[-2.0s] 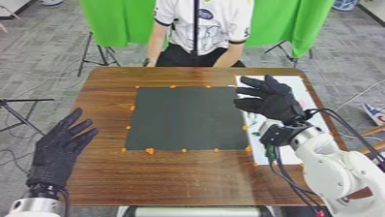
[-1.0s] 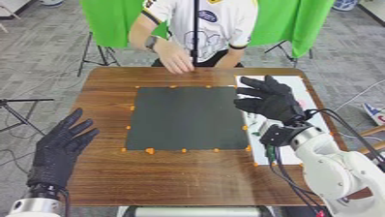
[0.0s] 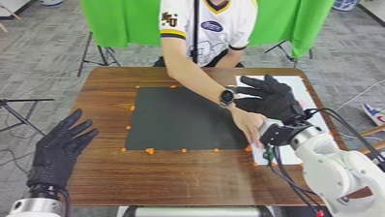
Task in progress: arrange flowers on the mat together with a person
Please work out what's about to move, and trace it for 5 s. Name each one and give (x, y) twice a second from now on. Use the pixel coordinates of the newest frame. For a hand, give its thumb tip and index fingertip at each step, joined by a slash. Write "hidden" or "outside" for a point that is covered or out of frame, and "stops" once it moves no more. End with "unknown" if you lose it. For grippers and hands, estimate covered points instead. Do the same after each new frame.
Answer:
bright green leafy sprig: (268, 146) (231, 134) (161, 123) (153, 132) stops
right black-gloved robot hand: (267, 77)/(242, 79) (267, 77)/(242, 79) (267, 77)/(242, 79) (267, 77)/(242, 79) (267, 77)/(242, 79) (267, 77)/(242, 80) (267, 77)/(242, 80) (267, 78)/(247, 81) (281, 96)/(276, 97) (299, 119)/(311, 117) (316, 140)/(331, 135)
human hand with wristwatch: (266, 128)/(265, 144) (231, 120)/(229, 131) (169, 107)/(163, 121) (161, 118)/(153, 130) (162, 118)/(155, 129) (164, 118)/(157, 129) (167, 63)/(156, 70) outside outside outside outside

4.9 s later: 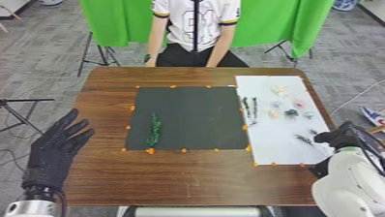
olive branched sprig: (315, 142) (315, 142) (316, 142) (322, 142) (312, 140) (251, 108) (200, 102) (181, 123) (179, 134) stops
left black-gloved robot hand: (58, 123)/(76, 110) (59, 122)/(77, 108) (60, 122)/(78, 108) (59, 122)/(77, 108) (57, 122)/(75, 108) (56, 120)/(74, 106) (59, 117)/(77, 103) (63, 111)/(81, 97) (69, 108)/(87, 95) (66, 110)/(84, 97) (63, 112)/(81, 99)
right black-gloved robot hand: (315, 139)/(331, 134) (318, 147)/(328, 142) (315, 150)/(321, 146) (318, 148)/(323, 146) (314, 144)/(318, 142) (262, 114)/(267, 111) (207, 105)/(211, 102) (185, 120)/(189, 116) (179, 132)/(183, 128) (187, 129)/(196, 124) (197, 123)/(210, 117)

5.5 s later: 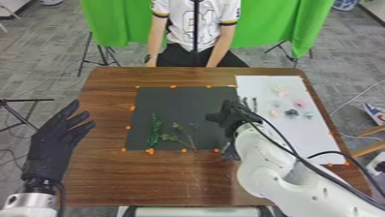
dark green forked sprig: (250, 111) (250, 111) (250, 111) (250, 111) (250, 111) (250, 111) (250, 111) (243, 115) (231, 122) (218, 128) (214, 132)
left black-gloved robot hand: (59, 115)/(77, 101) (59, 115)/(77, 101) (59, 115)/(78, 101) (57, 116)/(76, 102) (54, 118)/(72, 104) (48, 117)/(66, 102) (42, 116)/(60, 101) (40, 116)/(58, 101) (43, 117)/(60, 102) (45, 118)/(62, 103) (46, 119)/(64, 104)
right black-gloved robot hand: (206, 117)/(224, 110) (193, 134)/(209, 125) (182, 141)/(197, 131) (197, 121)/(205, 118) (229, 86)/(226, 97) (252, 82)/(241, 91) (276, 78)/(257, 85) (283, 77)/(261, 84) (279, 78)/(257, 85) (276, 79)/(254, 86) (274, 81)/(252, 88)
human hand with wristwatch: outside outside outside outside outside outside (200, 58)/(203, 61) (203, 72)/(204, 76) (207, 96)/(207, 100) (212, 120)/(209, 125) (213, 126)/(211, 132)

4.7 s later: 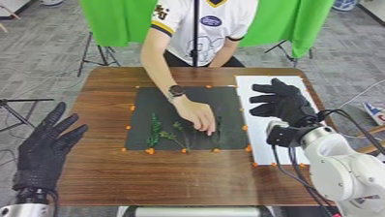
small cream flower: hidden hidden hidden hidden (274, 113) (274, 113) hidden hidden hidden (211, 105) (154, 104)
left black-gloved robot hand: (46, 119)/(63, 104) (47, 119)/(64, 104) (48, 119)/(66, 104) (49, 119)/(66, 104) (50, 118)/(67, 103) (51, 117)/(68, 102) (51, 115)/(68, 100) (50, 114)/(68, 99) (47, 106)/(66, 92) (43, 94)/(63, 80) (35, 81)/(55, 66)
right black-gloved robot hand: (274, 80)/(253, 87) (273, 81)/(253, 88) (267, 87)/(254, 93) (263, 95)/(263, 96) (266, 102)/(276, 100) (265, 112)/(277, 109) (267, 117)/(275, 114) (269, 116)/(274, 113) (250, 113)/(254, 109) (218, 110)/(220, 104) (156, 108)/(155, 101)
human hand with wristwatch: (214, 129)/(210, 134) (212, 117)/(214, 122) (183, 84)/(185, 89) (155, 60)/(153, 64) outside outside outside outside outside outside outside

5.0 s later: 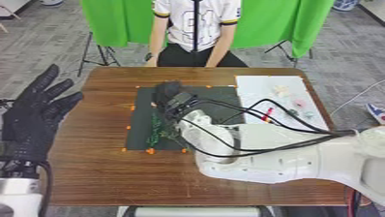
small cream flower: (154, 104) hidden hidden hidden hidden (146, 133) stops
left black-gloved robot hand: (35, 81)/(55, 66) (40, 69)/(60, 55) (44, 68)/(63, 54) (45, 72)/(64, 58) (37, 88)/(56, 73) (32, 103)/(50, 88) (34, 113)/(53, 98) (38, 116)/(56, 101) stops
right black-gloved robot hand: (156, 108)/(155, 101) (144, 128)/(139, 121) (144, 132)/(137, 123) (148, 126)/(139, 117) (158, 100)/(145, 101) (182, 75)/(164, 85) (246, 67)/(225, 72) (252, 85)/(232, 90) stops
human hand with wristwatch: outside outside outside outside outside outside outside outside outside (291, 110)/(297, 113) (261, 90)/(263, 94)

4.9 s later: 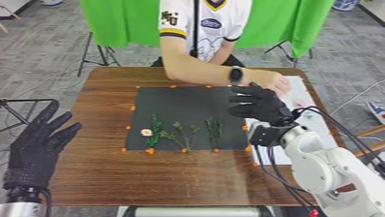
dark blue flower: hidden (163, 100) (157, 110) stops
pale teal flower: (309, 115) (309, 115) (309, 115) (309, 115) hidden hidden hidden hidden hidden (297, 112) hidden
right black-gloved robot hand: (252, 84)/(232, 89) (251, 84)/(232, 89) (251, 84)/(232, 89) (254, 83)/(237, 87) (267, 84)/(261, 86) (283, 94)/(295, 92) (293, 108)/(306, 104) (296, 110)/(306, 106) (298, 112)/(306, 108) (298, 113)/(305, 110) (291, 114)/(297, 110)
human hand with wristwatch: (285, 89)/(289, 92) (164, 96)/(162, 101) (158, 105)/(155, 112) outside outside outside outside outside outside outside outside

